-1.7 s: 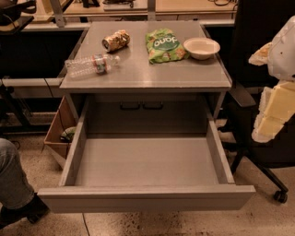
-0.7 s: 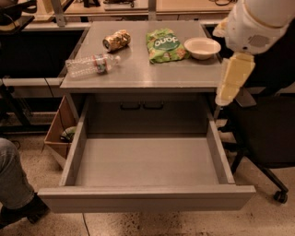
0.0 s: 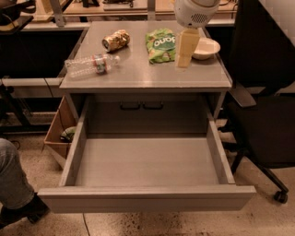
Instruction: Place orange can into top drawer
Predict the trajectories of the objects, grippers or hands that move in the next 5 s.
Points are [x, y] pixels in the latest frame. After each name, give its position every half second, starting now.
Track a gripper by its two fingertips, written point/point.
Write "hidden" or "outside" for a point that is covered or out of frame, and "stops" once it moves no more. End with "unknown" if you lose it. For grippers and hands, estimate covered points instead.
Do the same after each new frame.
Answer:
robot gripper: [182, 68]/[174, 6] [180, 66]/[174, 10] [174, 62]/[169, 14] [169, 59]/[163, 18] [165, 59]/[159, 22] [161, 54]/[156, 20] [157, 48]/[152, 18] [149, 42]/[141, 14] [144, 40]/[132, 15] [141, 40]/[125, 17] [140, 41]/[122, 20]

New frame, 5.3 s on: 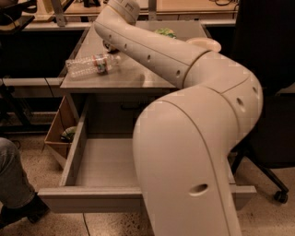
orange can: [116, 41] [116, 41] hidden [116, 41] [116, 41] [116, 41] [116, 41] [118, 39] [120, 37] [131, 28] hidden
robot gripper: [139, 42]/[119, 22] [137, 43]/[115, 25] [135, 44]/[112, 27] [135, 45]/[110, 29] [135, 47]/[109, 30] [133, 47]/[109, 32] [131, 47]/[110, 33] [125, 45]/[114, 34] [126, 43]/[115, 32] [136, 33]/[125, 22] [149, 30]/[139, 19]

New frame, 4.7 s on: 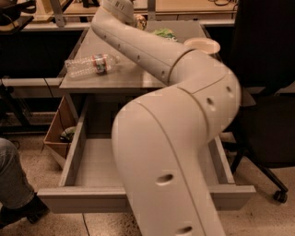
robot gripper: [139, 29]/[129, 19] [154, 31]/[144, 19] [156, 36]/[147, 24] [153, 48]/[145, 35] [150, 79]/[145, 65] [143, 112]/[140, 97] [139, 125]/[137, 109] [136, 131]/[135, 114] [134, 142]/[132, 123] [135, 149]/[131, 130] [136, 151]/[131, 131]

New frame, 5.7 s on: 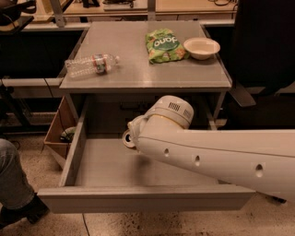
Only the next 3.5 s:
robot gripper: [139, 150]/[131, 128] [138, 152]/[130, 128] [136, 153]/[130, 129] [135, 154]/[129, 129] [136, 155]/[129, 126] [142, 165]/[131, 115] [139, 171]/[130, 112] [133, 174]/[129, 112]

